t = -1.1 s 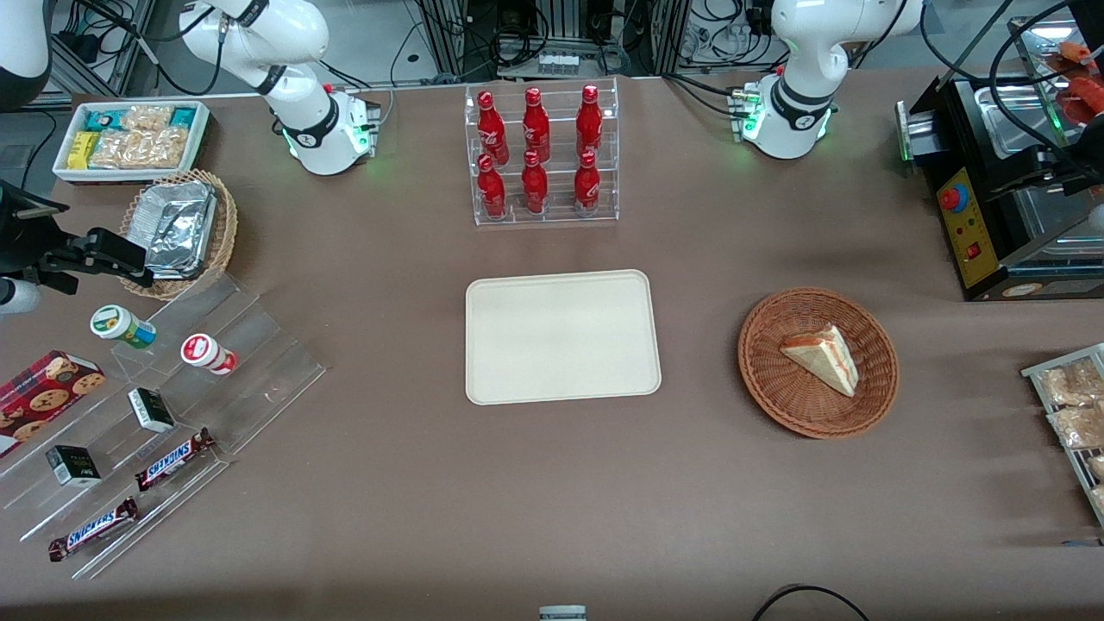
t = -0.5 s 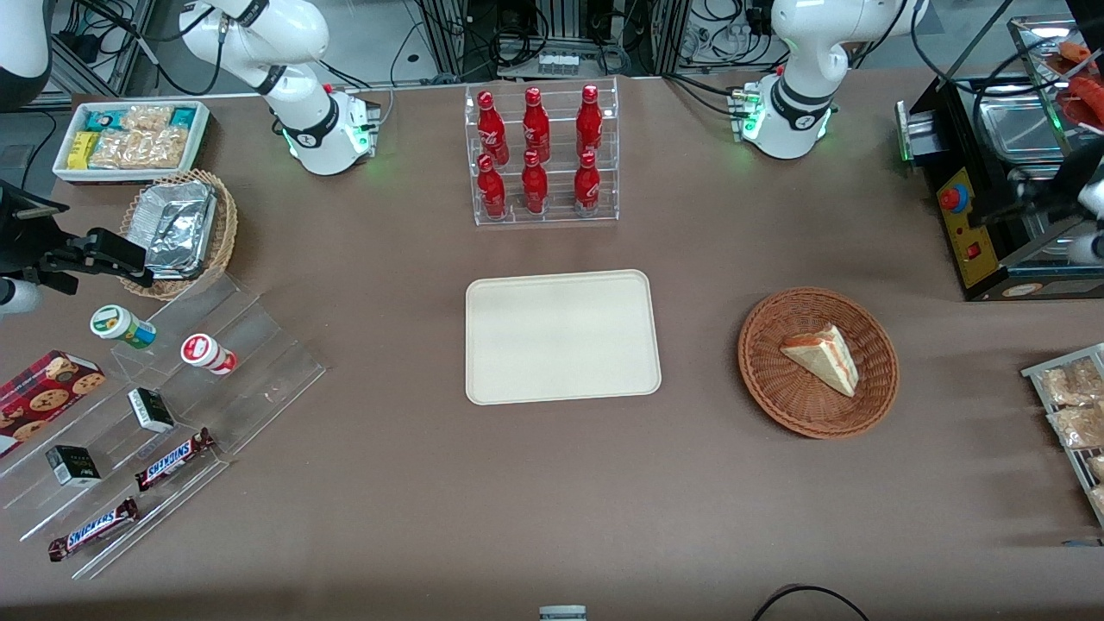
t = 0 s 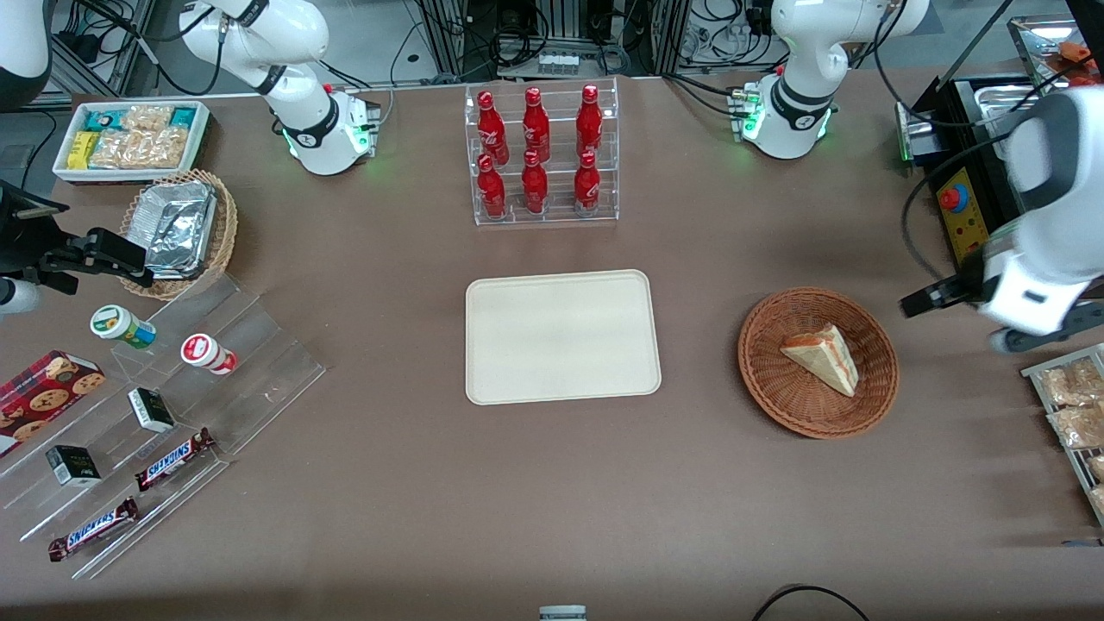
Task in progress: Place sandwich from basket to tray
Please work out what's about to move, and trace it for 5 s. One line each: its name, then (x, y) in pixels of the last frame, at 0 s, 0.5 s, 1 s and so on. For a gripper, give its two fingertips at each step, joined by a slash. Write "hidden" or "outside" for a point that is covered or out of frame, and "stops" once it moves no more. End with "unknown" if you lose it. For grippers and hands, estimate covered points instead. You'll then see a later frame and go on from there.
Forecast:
triangular sandwich: (825, 357) (825, 357) (825, 357) (827, 356) (833, 354) (770, 332) (654, 339) (584, 344) (564, 343) stops
gripper: (907, 310)/(962, 289) (843, 347)/(874, 312) (827, 354)/(853, 320) (823, 351)/(839, 329) (836, 344)/(843, 336) (781, 311)/(788, 306) (642, 307)/(650, 304) (575, 319)/(582, 317) (561, 321)/(567, 320) (552, 324)/(571, 321) (596, 324)/(649, 308)

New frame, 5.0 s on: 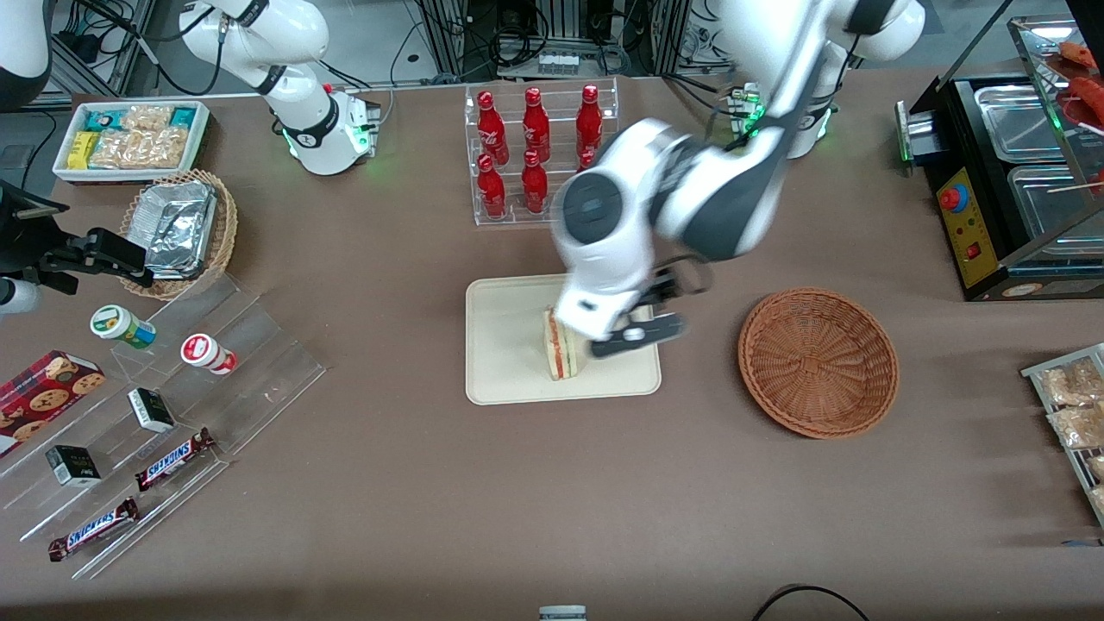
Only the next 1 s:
gripper: (605, 322)/(660, 305) (763, 264)/(833, 248) (937, 201)/(1017, 193)

